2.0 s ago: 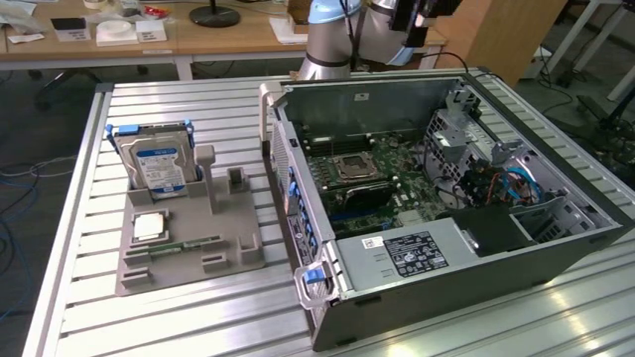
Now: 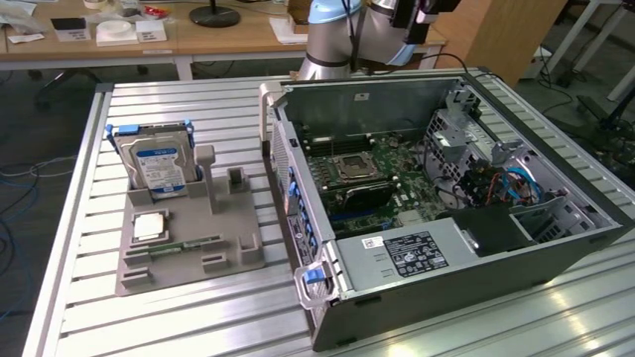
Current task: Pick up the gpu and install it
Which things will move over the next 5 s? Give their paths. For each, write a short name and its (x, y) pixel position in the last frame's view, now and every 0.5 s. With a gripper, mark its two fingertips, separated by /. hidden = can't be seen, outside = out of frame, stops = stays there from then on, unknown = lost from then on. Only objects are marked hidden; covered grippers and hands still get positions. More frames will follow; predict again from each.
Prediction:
gripper: (398, 29)/(411, 44) (396, 36)/(408, 52) (394, 43)/(406, 59) (392, 49)/(404, 65) (390, 56)/(402, 72) (390, 58)/(401, 74) (388, 63)/(400, 80) (386, 70)/(397, 86) (385, 76)/(395, 92) stops

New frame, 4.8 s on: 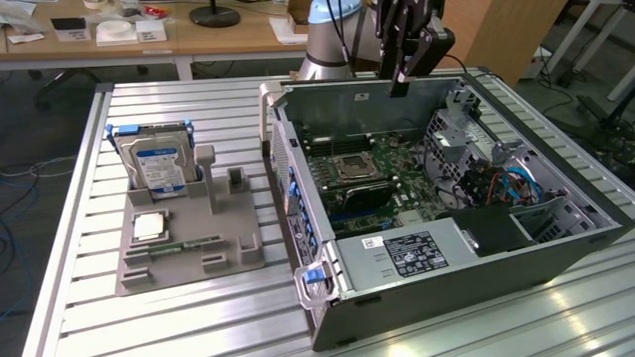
gripper: (384, 79)/(394, 95) (382, 79)/(393, 95) (380, 83)/(390, 99) (377, 88)/(387, 105) (375, 94)/(384, 110) (374, 98)/(383, 114) (373, 98)/(383, 114) (373, 99)/(383, 116) (373, 100)/(382, 116) (372, 102)/(382, 119) (371, 105)/(381, 122)

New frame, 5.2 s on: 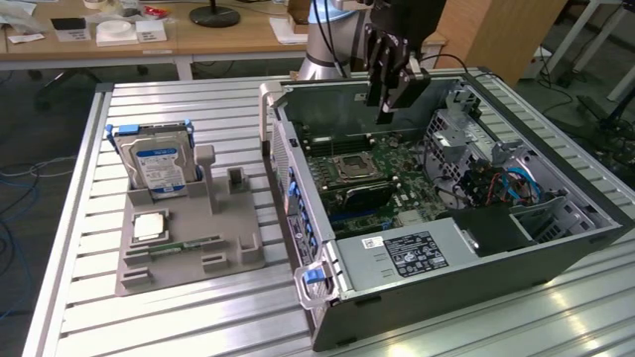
gripper: (371, 106)/(381, 122) (371, 107)/(380, 123) (370, 111)/(379, 127) (370, 112)/(379, 128) (369, 114)/(378, 131) (368, 117)/(377, 134) (368, 118)/(377, 135) (368, 119)/(377, 136) (367, 123)/(377, 140) (367, 127)/(376, 144) (367, 128)/(376, 145)

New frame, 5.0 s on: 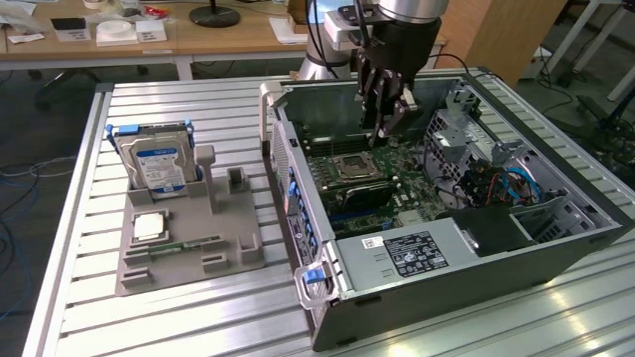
gripper: (367, 128)/(376, 145) (366, 130)/(376, 147) (365, 135)/(374, 151) (365, 136)/(374, 153) (365, 138)/(375, 155) (364, 142)/(374, 159) (363, 146)/(372, 163) (363, 147)/(372, 164) (362, 150)/(371, 166) stops

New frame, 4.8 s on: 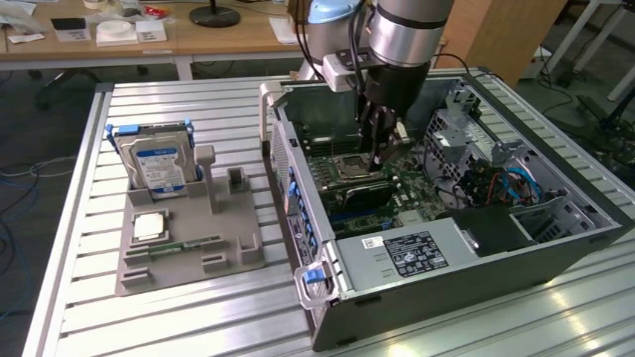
gripper: (363, 152)/(372, 169) (362, 155)/(372, 172) (361, 158)/(371, 175) (360, 162)/(370, 178) (360, 164)/(369, 180) (359, 166)/(368, 182) (359, 167)/(368, 184) (358, 169)/(367, 186) stops

